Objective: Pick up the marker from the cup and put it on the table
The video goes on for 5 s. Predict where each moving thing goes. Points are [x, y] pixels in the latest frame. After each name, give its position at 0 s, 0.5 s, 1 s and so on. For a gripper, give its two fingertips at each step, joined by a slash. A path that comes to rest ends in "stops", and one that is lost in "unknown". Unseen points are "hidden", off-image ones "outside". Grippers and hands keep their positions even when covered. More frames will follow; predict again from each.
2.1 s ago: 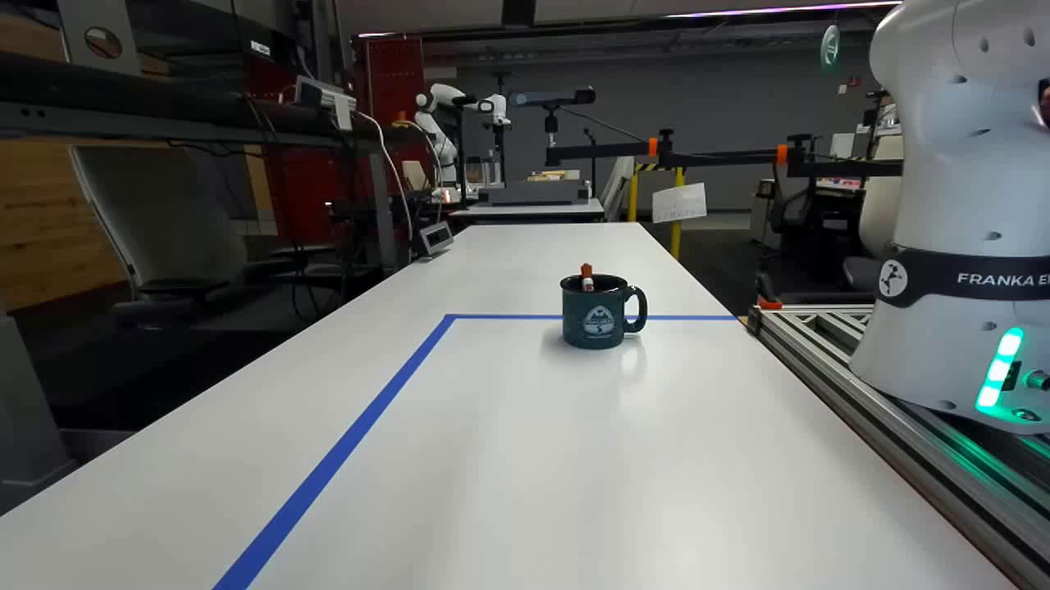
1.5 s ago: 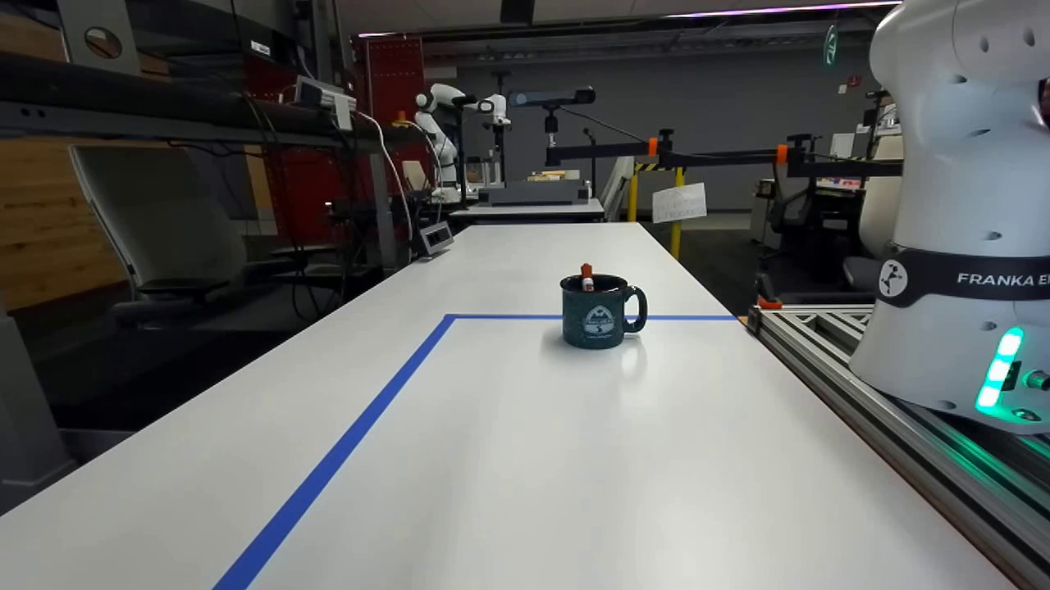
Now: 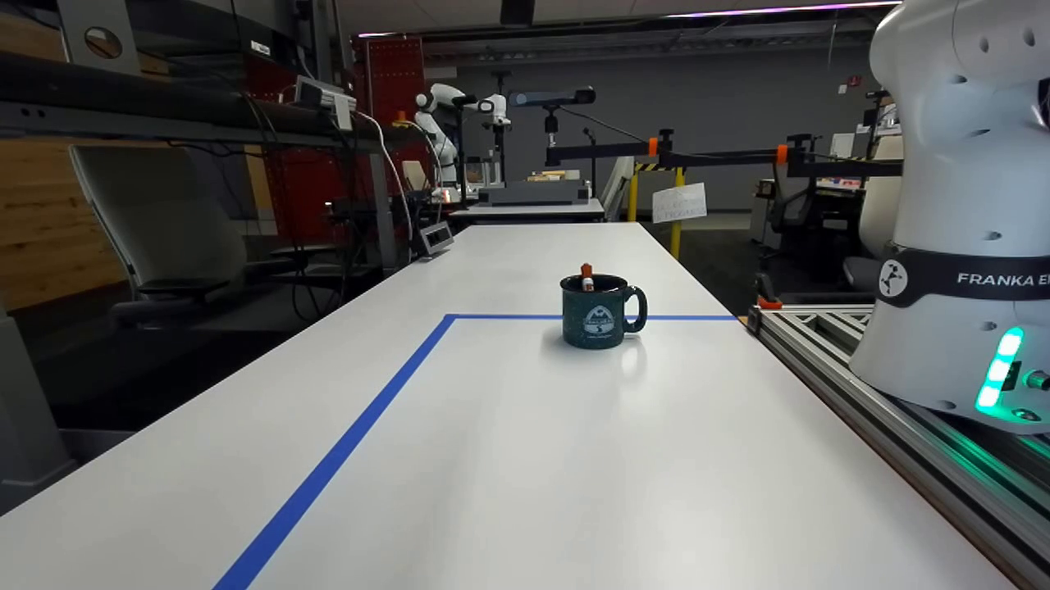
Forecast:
gripper: [512, 26]/outside [521, 59]/[445, 42] [561, 97]/[485, 105] [606, 137]/[536, 151] [634, 155]/[567, 167] [639, 165]/[574, 179] [639, 181]/[575, 195] [635, 218]/[575, 229] [635, 238]/[577, 248] [626, 256]/[598, 260] [629, 263]/[599, 268]

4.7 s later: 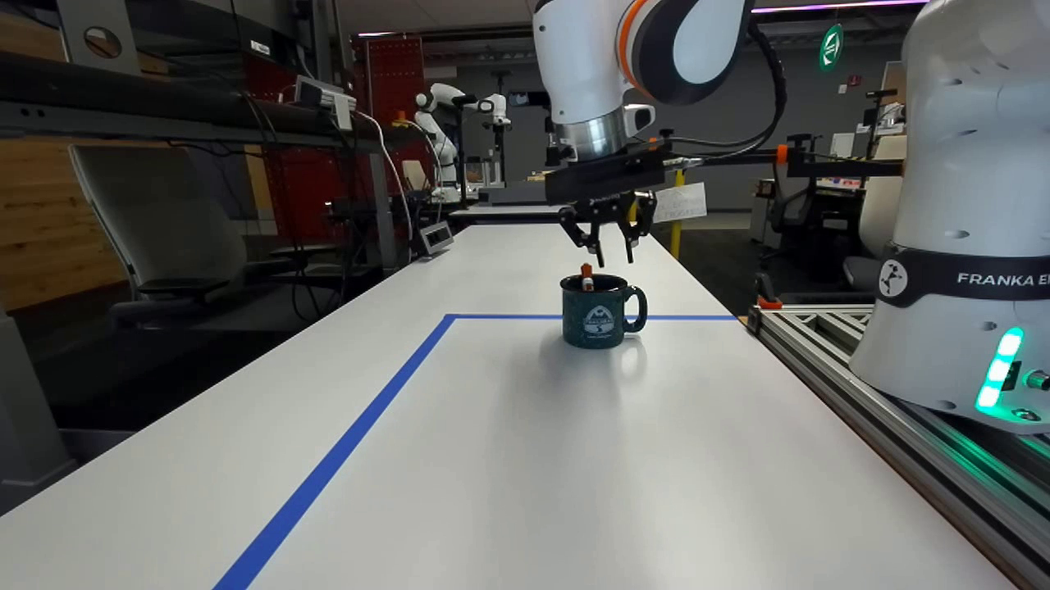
gripper: [628, 259]/[601, 264] [624, 267]/[590, 273] [603, 273]/[570, 280] [600, 274]/[565, 282] [603, 274]/[568, 282] [610, 275]/[578, 283] [612, 276]/[580, 284] [609, 276]/[580, 283] [605, 277]/[576, 284] [601, 281]/[573, 288] [600, 284]/[571, 291]

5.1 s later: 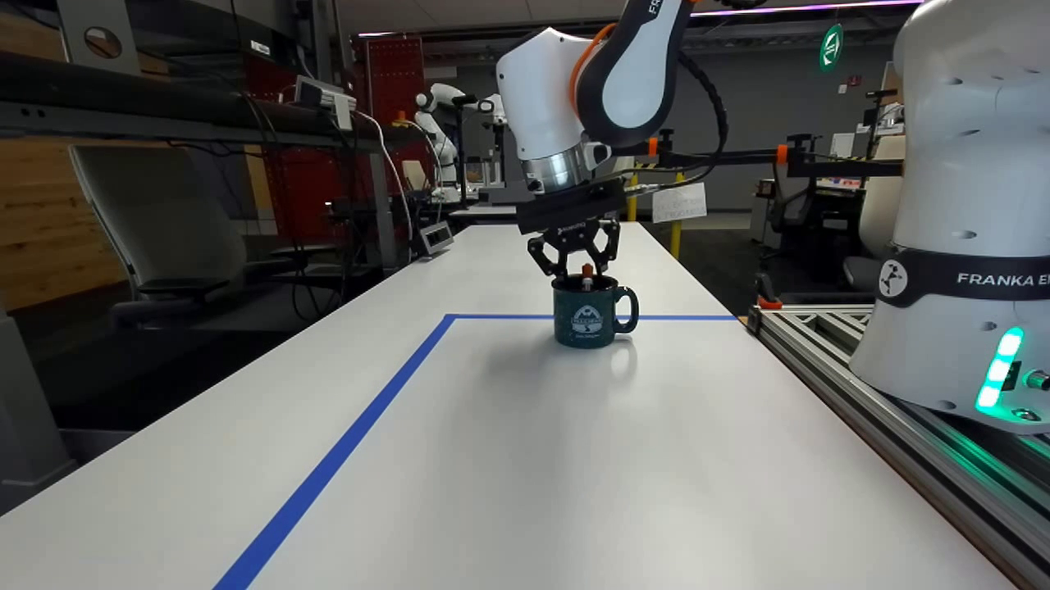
red-capped marker: [587, 300] [587, 298] [578, 266] [558, 253] [527, 271] [498, 300] [491, 320] [493, 324] [496, 331] stops
gripper: [599, 284]/[571, 291] [593, 287]/[582, 290] [585, 258]/[574, 261] [565, 237]/[554, 239] [539, 254]/[528, 256] [506, 290]/[496, 291] [501, 310]/[490, 311] [504, 311]/[493, 312] [523, 311]/[485, 316] [526, 295]/[476, 301] [527, 268]/[477, 275]

